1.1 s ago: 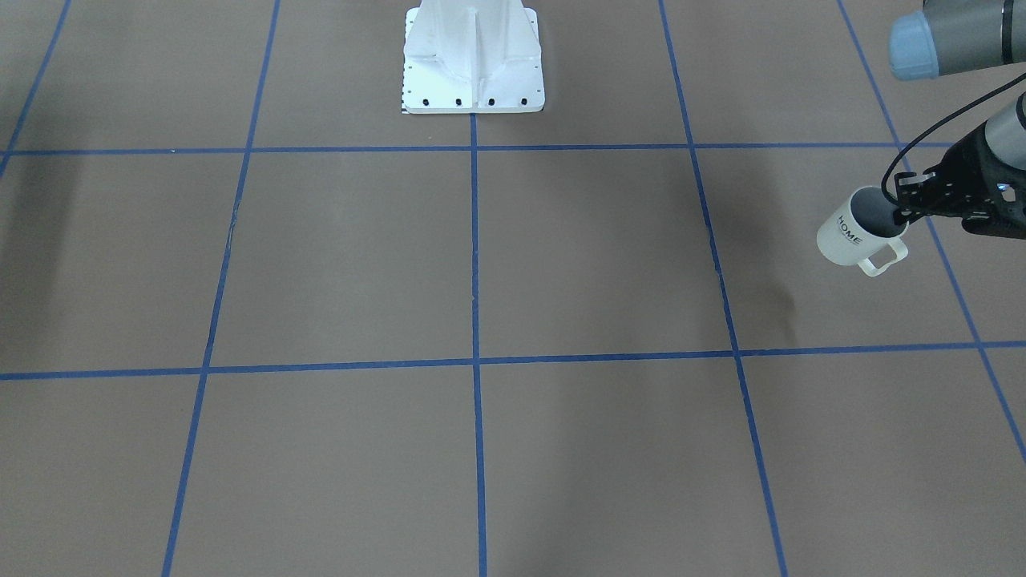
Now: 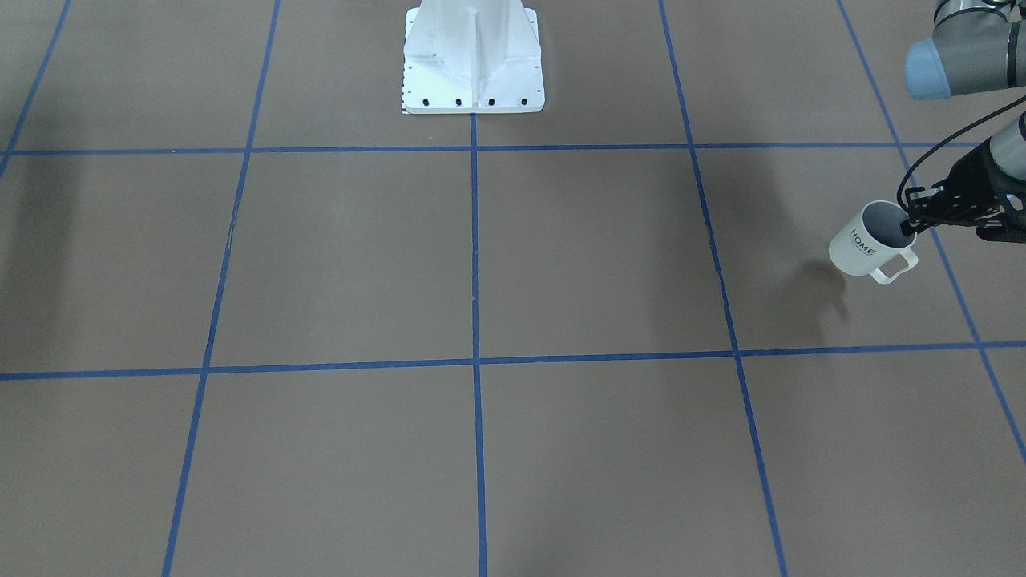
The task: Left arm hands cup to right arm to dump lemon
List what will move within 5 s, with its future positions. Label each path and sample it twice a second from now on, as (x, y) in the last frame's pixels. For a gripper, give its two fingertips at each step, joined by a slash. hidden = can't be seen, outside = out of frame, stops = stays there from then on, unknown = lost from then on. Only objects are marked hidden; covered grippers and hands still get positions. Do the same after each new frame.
white mug: (872, 242) (855, 242) (847, 241) stops
robot's left gripper: (905, 232)/(904, 232) (889, 233)/(887, 233) (873, 231)/(871, 231) (872, 231)/(870, 231) (883, 230)/(858, 228) (931, 225)/(875, 216) outside/(998, 206) outside outside outside outside

